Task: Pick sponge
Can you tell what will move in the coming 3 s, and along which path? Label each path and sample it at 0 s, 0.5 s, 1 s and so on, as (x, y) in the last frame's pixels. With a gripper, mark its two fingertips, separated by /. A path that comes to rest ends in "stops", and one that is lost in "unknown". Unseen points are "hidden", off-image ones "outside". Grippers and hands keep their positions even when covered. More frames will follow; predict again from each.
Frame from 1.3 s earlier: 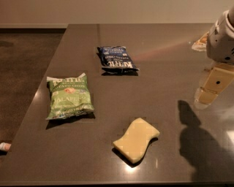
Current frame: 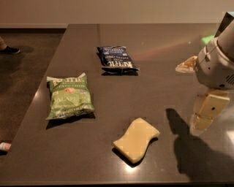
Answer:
yellow sponge: (136, 140) (136, 140) (136, 140) (136, 140) (132, 146) (133, 137) (135, 116)
robot gripper: (176, 69)/(196, 134) (158, 86)/(184, 152) (143, 102)/(172, 168) (137, 112)/(161, 165) (137, 125)/(148, 154) (139, 121)/(147, 141) (144, 101)/(150, 119)

